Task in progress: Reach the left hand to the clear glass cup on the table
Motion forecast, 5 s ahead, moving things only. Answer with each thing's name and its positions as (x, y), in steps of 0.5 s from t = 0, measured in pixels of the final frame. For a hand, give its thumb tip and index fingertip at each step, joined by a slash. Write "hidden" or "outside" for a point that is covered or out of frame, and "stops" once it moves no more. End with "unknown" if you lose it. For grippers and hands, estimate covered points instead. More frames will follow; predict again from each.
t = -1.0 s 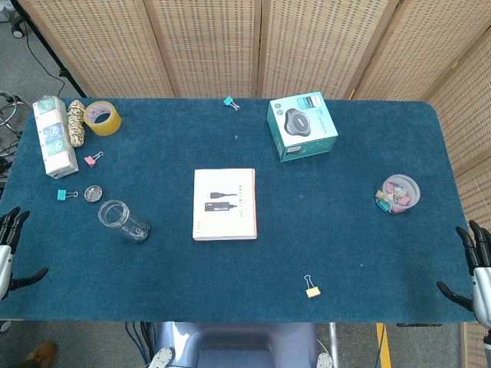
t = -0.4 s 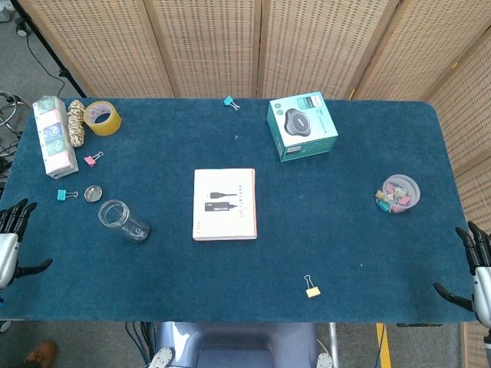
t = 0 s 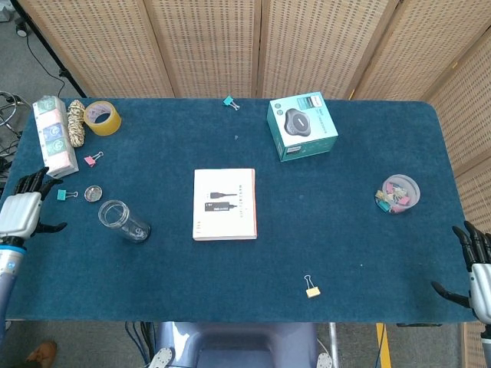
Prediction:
round metal tea strainer: (93, 193) (93, 193) (93, 193) (93, 193) (93, 193) (90, 192) (87, 180) (77, 183) (93, 198) (107, 207) (111, 211)
left robot hand: (67, 224)/(63, 181) (83, 202)/(84, 178) (90, 199)/(92, 187) (91, 196)/(94, 189) (91, 194)/(93, 190) (86, 192)/(88, 189) (83, 180)/(85, 177) (71, 183)/(75, 180) (88, 197)/(92, 194) (102, 206)/(106, 203) (106, 209)/(111, 207)

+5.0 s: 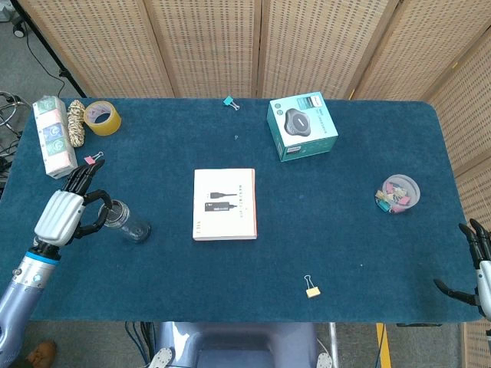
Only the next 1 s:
left robot hand: (106, 209)/(110, 207) (107, 210)/(111, 209) (105, 212)/(115, 182)

